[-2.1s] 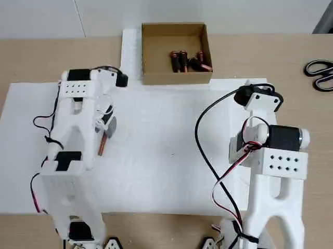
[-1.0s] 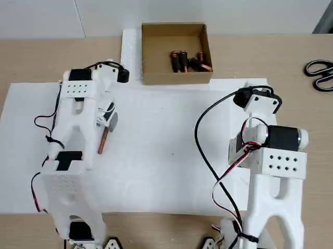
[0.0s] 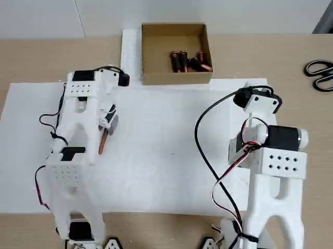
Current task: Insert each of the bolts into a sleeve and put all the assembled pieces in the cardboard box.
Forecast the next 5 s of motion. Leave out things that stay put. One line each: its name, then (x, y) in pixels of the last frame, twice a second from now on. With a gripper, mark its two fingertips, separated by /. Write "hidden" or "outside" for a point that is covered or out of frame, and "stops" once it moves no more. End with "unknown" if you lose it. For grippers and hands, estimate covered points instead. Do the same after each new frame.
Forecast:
copper bolt: (104, 140) (103, 130) (103, 118) (104, 94) (105, 70) (95, 85) (95, 119) (104, 129) (117, 130) (131, 130) (141, 135)
black sleeve: hidden hidden hidden hidden (207, 129) (201, 142) (200, 156) (191, 159) (175, 159) (160, 160) (154, 160)
left gripper: (101, 132)/(111, 135) (101, 126)/(109, 129) (100, 116)/(108, 118) (99, 90)/(109, 92) (99, 64)/(110, 65) (88, 77)/(101, 78) (86, 111)/(99, 110) (94, 121)/(107, 119) (106, 122)/(120, 119) (118, 122)/(133, 120) (129, 127)/(144, 126)
right gripper: (238, 139)/(247, 139) (238, 139)/(247, 139) (235, 139)/(244, 138) (221, 137)/(231, 136) (208, 135)/(218, 133) (195, 149)/(207, 146) (195, 162)/(207, 158) (185, 165)/(197, 160) (170, 165)/(181, 159) (154, 165)/(165, 157) (149, 164)/(160, 156)

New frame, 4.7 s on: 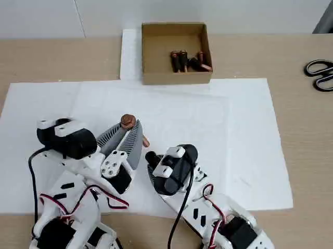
copper bolt: (136, 130) (145, 139) (145, 141) (149, 147) (154, 152) (156, 155) (157, 155) (158, 155) (159, 155) (169, 148) (186, 122)
black sleeve: (153, 160) (155, 161) (155, 161) (155, 158) (155, 155) (156, 154) (156, 154) (157, 154) (158, 155) (168, 148) (185, 121)
left gripper: (123, 122)/(138, 120) (133, 130)/(148, 129) (132, 131)/(146, 130) (137, 136)/(152, 136) (143, 142)/(157, 142) (145, 144)/(164, 147) (142, 140)/(164, 144) (138, 133)/(160, 138) (134, 125)/(157, 129) (121, 85)/(144, 82) (111, 60)/(132, 54)
right gripper: (148, 165)/(159, 157) (149, 164)/(160, 155) (149, 164)/(160, 155) (150, 162)/(161, 153) (151, 160)/(162, 152) (151, 159)/(163, 151) (152, 159)/(163, 151) (152, 159)/(163, 150) (152, 159)/(162, 149) (162, 153)/(173, 144) (180, 125)/(191, 119)

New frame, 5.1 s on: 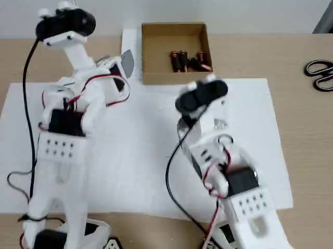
copper bolt: (189, 116) (185, 91) (181, 65) (178, 45) hidden hidden hidden hidden (182, 58) stops
black sleeve: (189, 115) (185, 90) (181, 65) (178, 45) hidden hidden hidden hidden hidden (182, 54) (182, 54)
left gripper: (109, 56)/(130, 50) (117, 60)/(136, 56) (124, 65)/(142, 62) (131, 69)/(147, 67) (132, 71)/(148, 70) (132, 72)/(149, 72) (129, 69)/(147, 68) (118, 68)/(134, 65) (102, 80)/(116, 78) (91, 104)/(106, 102) (79, 129)/(89, 128)
right gripper: (183, 118)/(195, 114) (180, 93)/(191, 89) (176, 68)/(186, 65) (173, 48)/(184, 46) (173, 50)/(187, 48) (172, 50)/(189, 48) (172, 51)/(191, 49) (179, 51)/(199, 48) (193, 65)/(214, 62) (207, 120)/(229, 115) (223, 152)/(244, 149)

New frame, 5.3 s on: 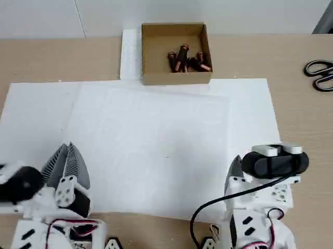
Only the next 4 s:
left gripper: (64, 143)/(71, 142) (71, 147)/(77, 146) (78, 151)/(84, 150) (85, 155)/(91, 154) (89, 165)/(95, 164) stops
right gripper: (238, 155)/(258, 155) (235, 160)/(254, 160) (232, 164)/(250, 165) (229, 169)/(247, 170) (225, 176)/(242, 176) stops

